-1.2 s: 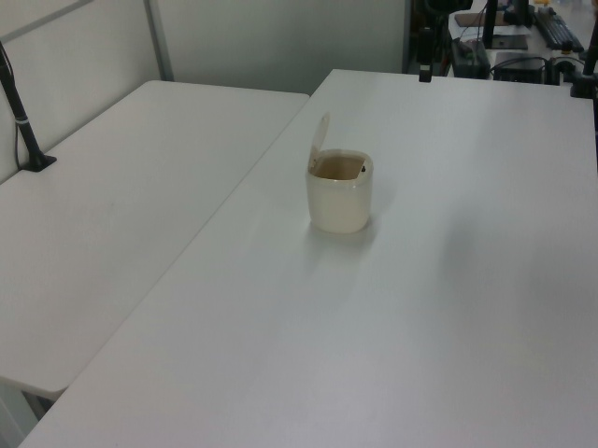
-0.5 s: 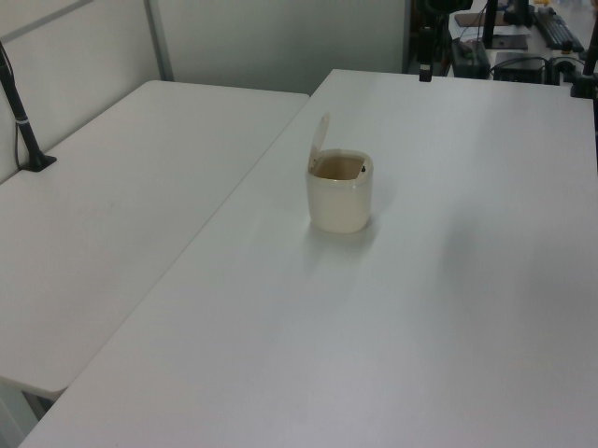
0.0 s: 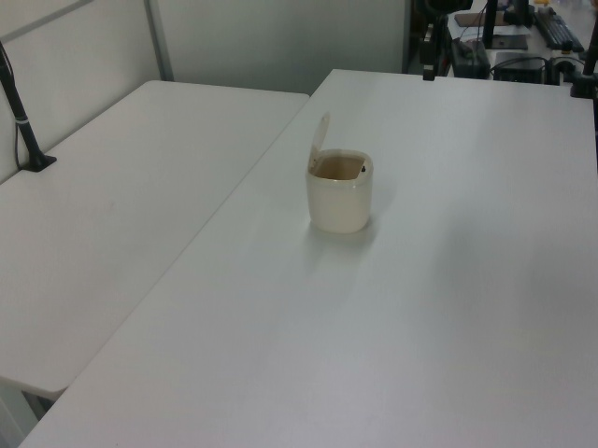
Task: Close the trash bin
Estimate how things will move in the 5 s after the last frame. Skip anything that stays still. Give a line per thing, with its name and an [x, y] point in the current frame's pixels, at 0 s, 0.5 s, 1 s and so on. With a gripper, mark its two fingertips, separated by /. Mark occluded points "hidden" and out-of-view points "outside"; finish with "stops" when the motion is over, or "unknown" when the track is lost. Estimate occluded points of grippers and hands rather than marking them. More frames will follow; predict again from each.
cream trash bin lid: [320, 139] [320, 139] [320, 139] [320, 139] [321, 140] [331, 150] [338, 164] stops
gripper: [433, 75]/[430, 81] [423, 78]/[422, 80] [367, 78]/[367, 78] [314, 96]/[314, 96] [309, 119]/[309, 119] [345, 146]/[345, 147] [362, 160]/[362, 161] [362, 163]/[362, 163] [369, 138]/[369, 139] [427, 69]/[424, 73] [439, 57]/[429, 74]

